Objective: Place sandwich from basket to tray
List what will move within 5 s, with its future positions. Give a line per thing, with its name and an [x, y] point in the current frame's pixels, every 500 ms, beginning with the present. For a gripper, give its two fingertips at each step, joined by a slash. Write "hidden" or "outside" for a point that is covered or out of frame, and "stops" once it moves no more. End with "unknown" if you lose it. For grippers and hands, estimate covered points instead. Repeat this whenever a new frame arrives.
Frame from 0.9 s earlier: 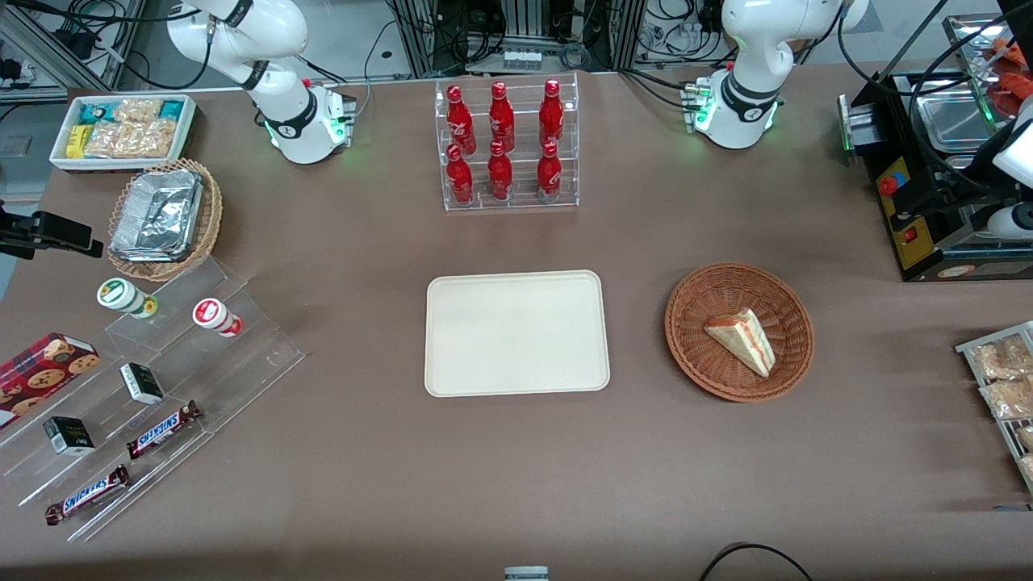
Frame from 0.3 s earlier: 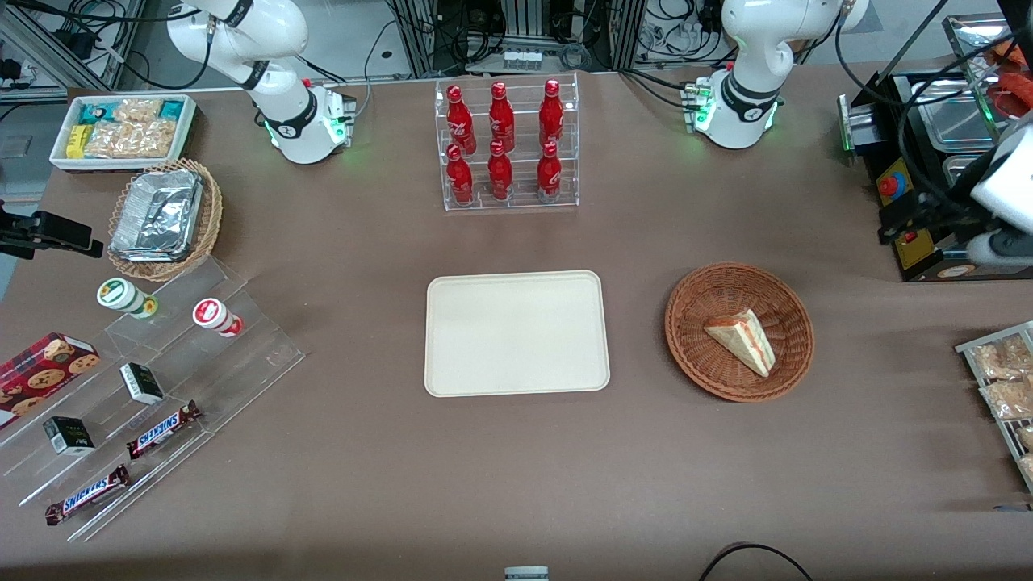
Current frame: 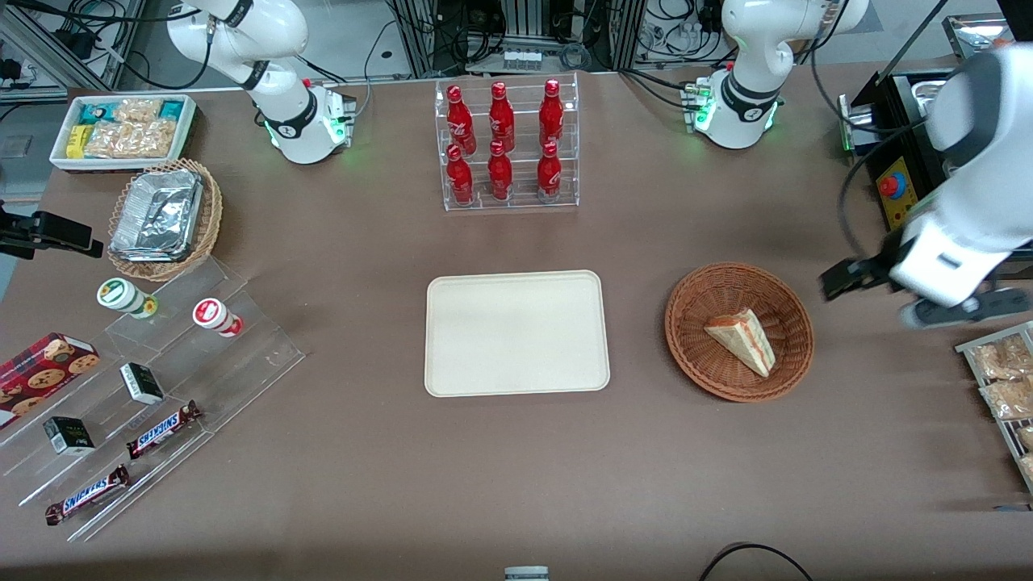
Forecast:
triangular sandwich: [743, 341] [743, 341] [743, 341] [743, 341] [743, 341] [750, 341] [699, 341] [638, 341] [563, 331] [540, 329] [521, 328]
gripper: [828, 295]/[887, 286] [763, 335]/[802, 311] [741, 336]/[771, 310] [729, 337]/[759, 312] [736, 335]/[752, 320] [745, 330]/[752, 324] [718, 317]/[725, 313] [633, 311]/[641, 309] [558, 307]/[566, 306] [539, 308]/[546, 308] [519, 307]/[525, 308]

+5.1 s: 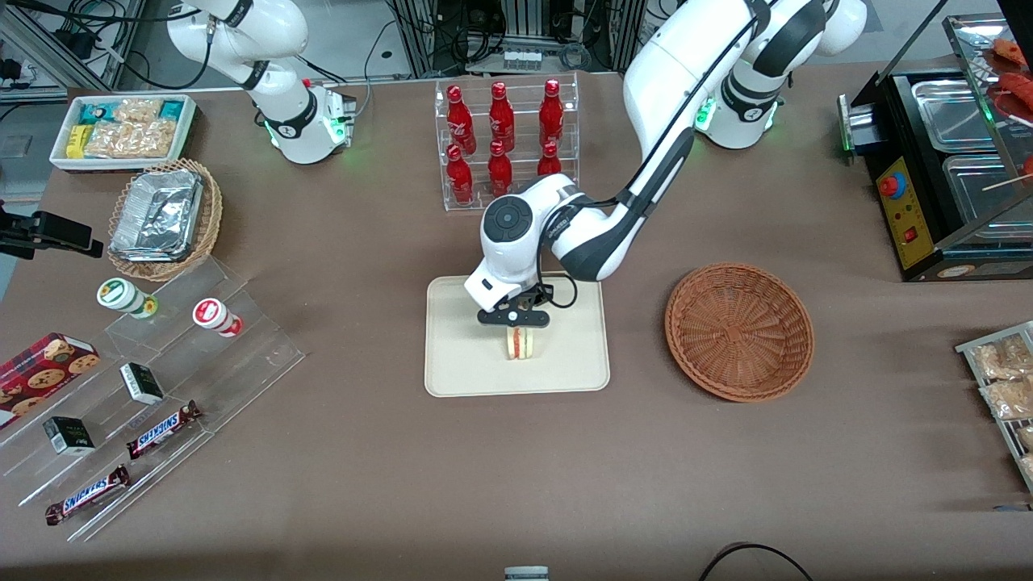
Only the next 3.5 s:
gripper: [517, 307]/[524, 308] [511, 312]/[518, 312] [502, 314]/[524, 315] [503, 319]/[550, 318] [572, 322]/[626, 310] [707, 305]/[765, 284] [811, 274]/[876, 261] [861, 238]/[930, 233]

